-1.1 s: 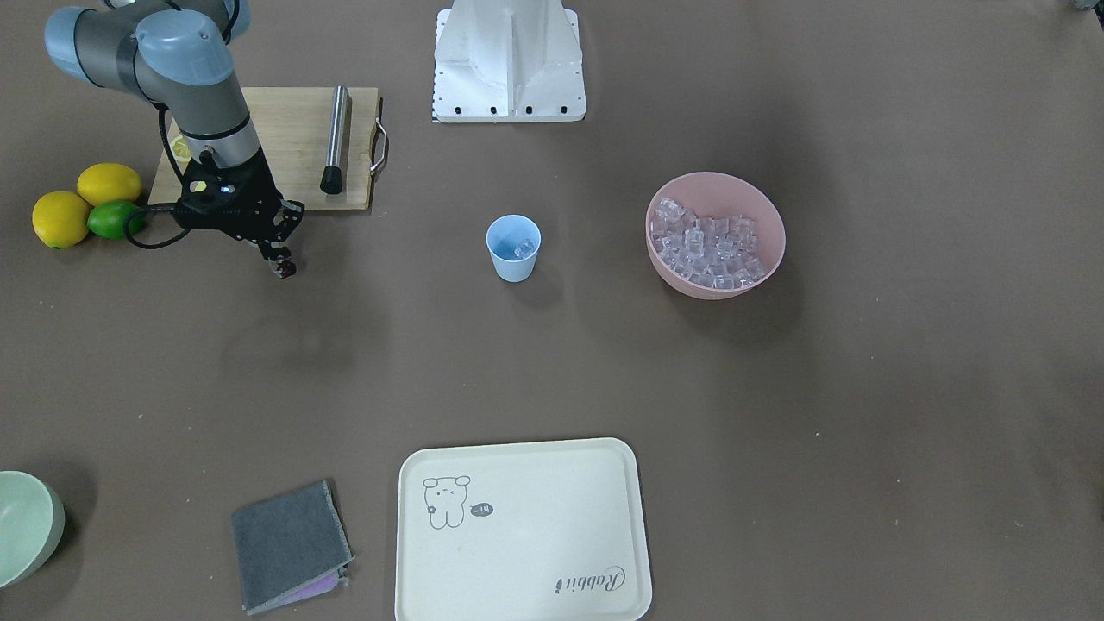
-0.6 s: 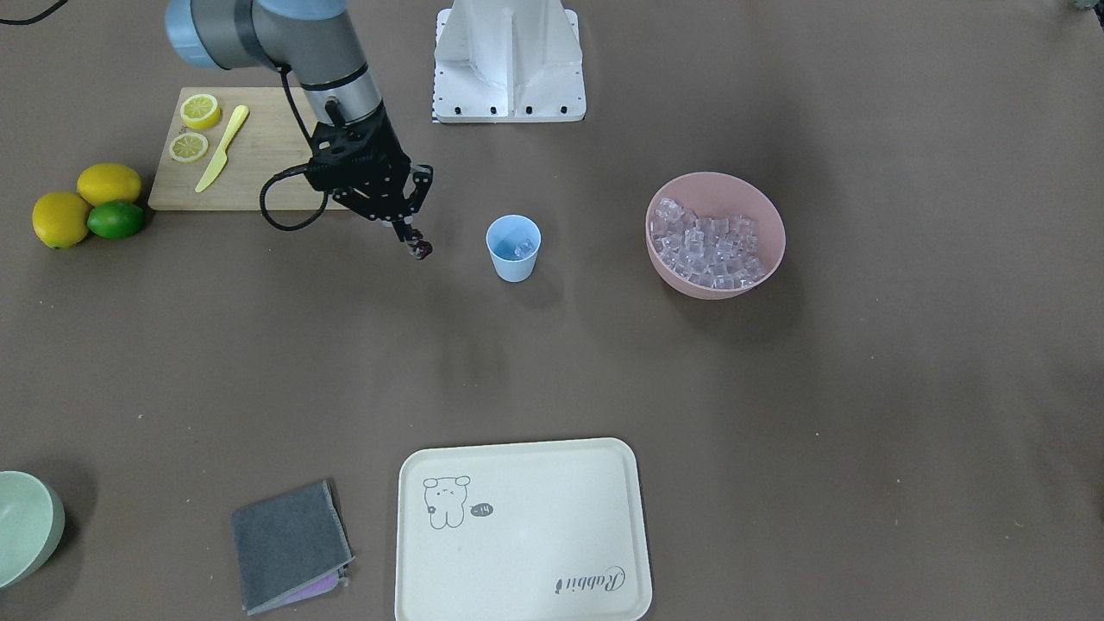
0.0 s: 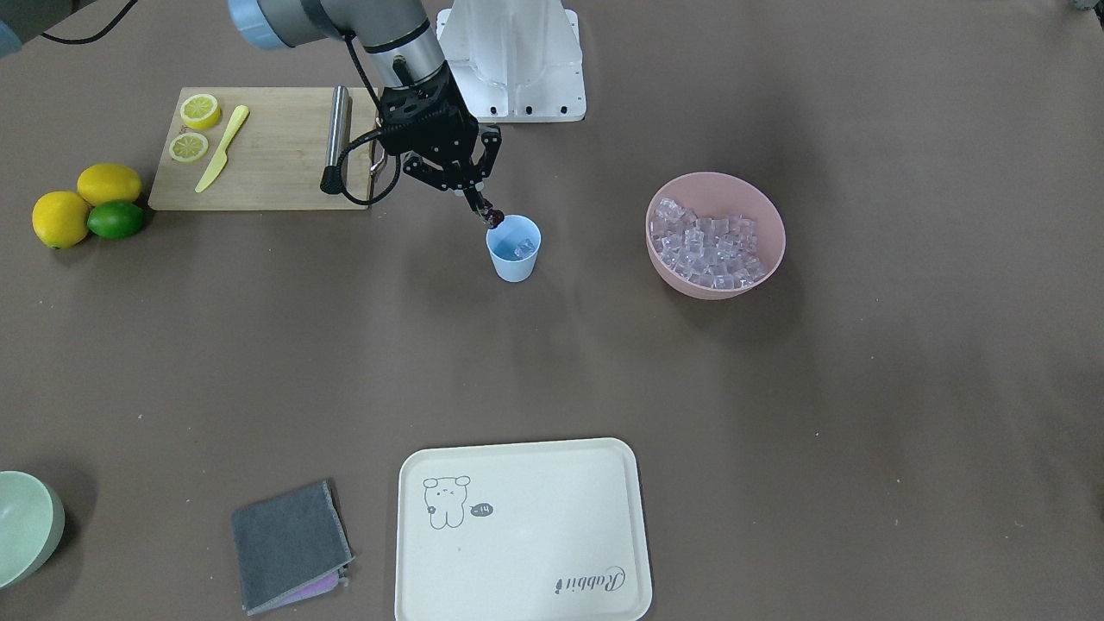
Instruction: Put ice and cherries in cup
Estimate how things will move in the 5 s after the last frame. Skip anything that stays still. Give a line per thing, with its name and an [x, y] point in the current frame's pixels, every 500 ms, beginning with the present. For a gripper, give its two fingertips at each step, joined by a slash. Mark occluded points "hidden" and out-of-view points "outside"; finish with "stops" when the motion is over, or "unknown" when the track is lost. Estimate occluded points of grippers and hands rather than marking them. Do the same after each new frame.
dark cherries: [495, 219] [501, 228] [506, 237] [512, 246] stops
robot's right gripper: [475, 207]/[474, 207] [507, 202]/[505, 203] [507, 210]/[505, 210] [516, 207]/[498, 213] [533, 187]/[475, 208] [498, 191]/[438, 211] [380, 215]/[314, 237] [186, 237]/[101, 261] outside outside outside

